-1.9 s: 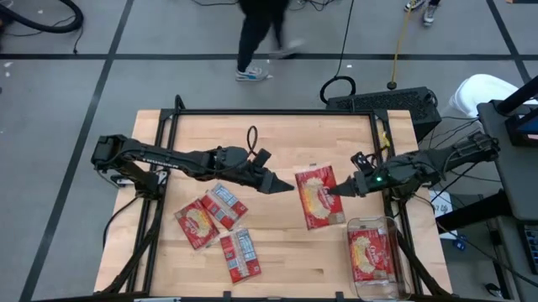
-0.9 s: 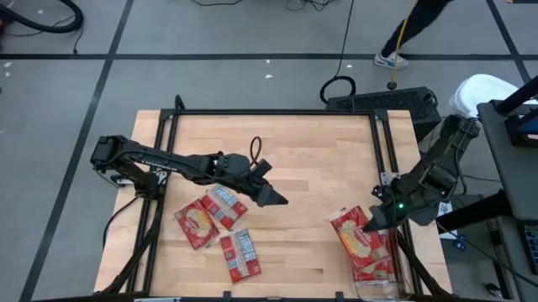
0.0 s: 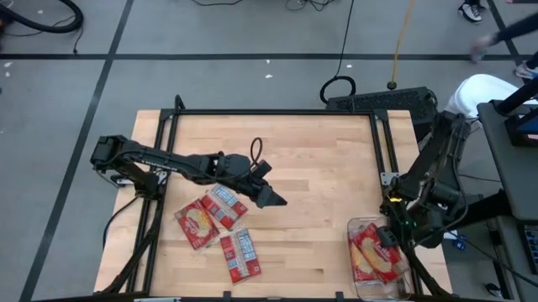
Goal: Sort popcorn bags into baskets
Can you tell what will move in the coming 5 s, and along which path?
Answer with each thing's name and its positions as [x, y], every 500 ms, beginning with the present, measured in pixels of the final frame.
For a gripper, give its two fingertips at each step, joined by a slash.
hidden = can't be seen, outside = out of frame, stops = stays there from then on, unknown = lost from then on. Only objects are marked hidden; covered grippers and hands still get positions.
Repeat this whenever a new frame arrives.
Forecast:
red popcorn bag: [224, 206] [224, 206] [224, 206] [224, 206] [224, 206] [224, 206] [224, 206] [224, 206] [224, 206] [242, 204] [255, 203]
robot's left gripper: [284, 201]/[287, 203] [285, 192]/[288, 194] [285, 192]/[288, 194] [286, 191]/[288, 193] [253, 203]/[257, 208] [208, 205]/[217, 213] [211, 197]/[219, 208] [221, 193]/[228, 199] [206, 195]/[210, 197] [236, 193]/[240, 194] [243, 196]/[245, 200]
robot's right gripper: [383, 247]/[384, 247] [380, 246]/[380, 246] [374, 247]/[377, 246] [384, 259]/[389, 256] [366, 255]/[370, 255] [332, 219]/[334, 219] [317, 200]/[319, 200] [314, 194]/[316, 194] [316, 190]/[317, 189] [315, 176]/[316, 175] [315, 188]/[317, 187]

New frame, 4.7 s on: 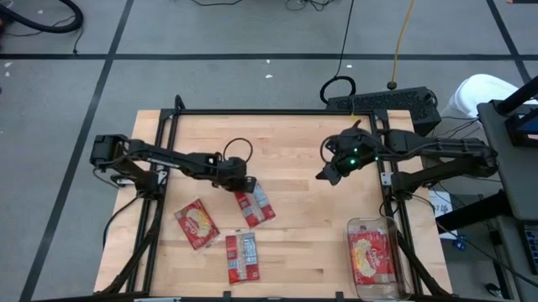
red popcorn bag: [254, 203] [256, 203] [257, 202] [259, 202] [263, 203] [266, 204] [268, 203] [269, 192] [281, 174] [288, 174] [286, 183]
robot's left gripper: [245, 189]/[249, 190] [239, 202]/[241, 206] [241, 204]/[242, 208] [244, 205]/[245, 209] [247, 205]/[249, 210] [256, 204]/[258, 208] [258, 205]/[260, 209] [247, 188]/[249, 190] [240, 155]/[241, 156] [248, 147]/[248, 145] [266, 186]/[269, 180]
robot's right gripper: [316, 178]/[317, 176] [301, 192]/[303, 192] [276, 201]/[280, 200] [277, 207]/[284, 204] [276, 206]/[285, 204] [276, 213]/[284, 210] [276, 211]/[278, 210] [275, 202]/[275, 202] [292, 184]/[292, 184] [301, 162]/[301, 162] [296, 173]/[296, 173]

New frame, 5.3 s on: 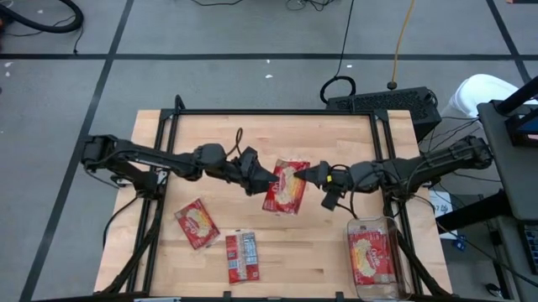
red popcorn bag: [286, 186] [282, 184] [277, 172] [269, 178] [258, 194] [250, 208] [249, 210] [252, 207] [259, 200] [280, 185] [294, 144]
robot's left gripper: [278, 188]/[279, 179] [282, 186]/[281, 184] [276, 173]/[276, 173] [264, 172]/[264, 172] [255, 193]/[255, 194] [246, 210]/[245, 211] [245, 208]/[244, 210] [248, 205]/[247, 207] [249, 197]/[248, 203] [233, 165]/[236, 176] [244, 153]/[246, 161]
robot's right gripper: [295, 173]/[295, 173] [293, 171]/[292, 171] [298, 171]/[299, 165] [302, 181]/[305, 177] [301, 188]/[302, 188] [276, 188]/[278, 185] [263, 196]/[265, 185] [259, 200]/[260, 190] [263, 194]/[263, 193] [287, 180]/[288, 179] [316, 130]/[316, 129]

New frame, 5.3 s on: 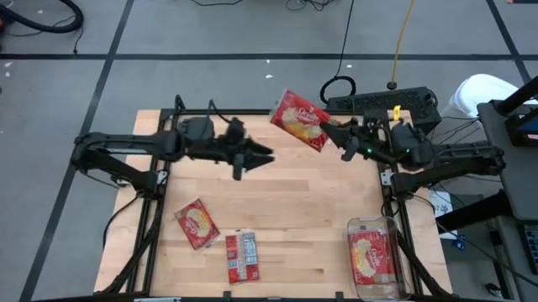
red popcorn bag: [302, 120] [308, 117] [317, 104] [314, 108] [314, 108] [316, 107] [315, 107] [316, 123] [319, 150] [321, 165] [323, 176]
robot's left gripper: [273, 151]/[273, 159] [304, 130]/[305, 135] [304, 122]/[307, 125] [302, 119]/[304, 122] [301, 114]/[303, 115] [303, 112]/[304, 112] [302, 107]/[302, 107] [302, 124]/[302, 124] [306, 147]/[306, 147] [307, 156]/[308, 156] [307, 160]/[309, 163]
robot's right gripper: [321, 125]/[321, 124] [327, 124]/[327, 124] [334, 113]/[334, 113] [333, 116]/[333, 116] [332, 116]/[332, 116] [330, 118]/[330, 117] [335, 122]/[334, 120] [343, 138]/[341, 137] [333, 149]/[332, 148] [327, 164]/[326, 162] [330, 176]/[330, 176]

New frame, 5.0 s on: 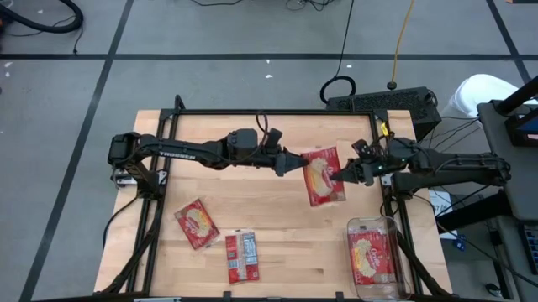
red popcorn bag: [323, 176] [348, 187] [354, 206] [361, 244] [374, 249] [378, 248] [375, 251] [373, 253] stops
robot's left gripper: [307, 160]/[309, 163] [289, 170]/[292, 175] [269, 183]/[273, 188] [261, 198]/[264, 204] [262, 196]/[265, 203] [262, 194]/[265, 201] [263, 193]/[266, 200] [263, 193]/[266, 200] [263, 194]/[266, 201] [259, 198]/[262, 206] [256, 208]/[259, 216]
robot's right gripper: [330, 176]/[330, 176] [356, 187]/[356, 187] [361, 206]/[361, 206] [367, 240]/[367, 240] [383, 250]/[383, 250] [383, 252]/[383, 252] [378, 250]/[379, 250] [374, 254]/[376, 253] [374, 261]/[380, 257] [378, 251]/[380, 250] [374, 255]/[374, 255]

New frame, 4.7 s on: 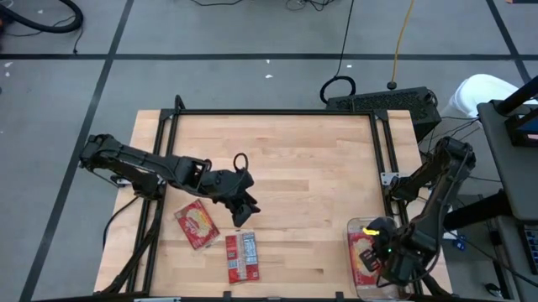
red popcorn bag: [242, 258] [242, 258] [242, 258] [242, 258] [244, 253] [259, 223] [272, 209] [279, 199] [281, 189] [284, 178] [286, 165]
robot's left gripper: [257, 203]/[260, 210] [253, 214]/[256, 222] [235, 231]/[241, 242] [234, 227]/[240, 242] [241, 235]/[241, 235] [253, 211]/[253, 211] [262, 193]/[262, 193] [266, 181]/[266, 181] [267, 160]/[267, 161] [270, 159]/[270, 160] [272, 154]/[273, 156]
robot's right gripper: [378, 249]/[378, 249] [371, 253]/[371, 253] [347, 236]/[347, 236] [333, 235]/[333, 235] [331, 233]/[331, 233] [312, 215]/[312, 215] [300, 198]/[300, 198] [297, 205]/[296, 198] [291, 180]/[292, 164] [288, 180]/[287, 170] [287, 169]/[287, 168]

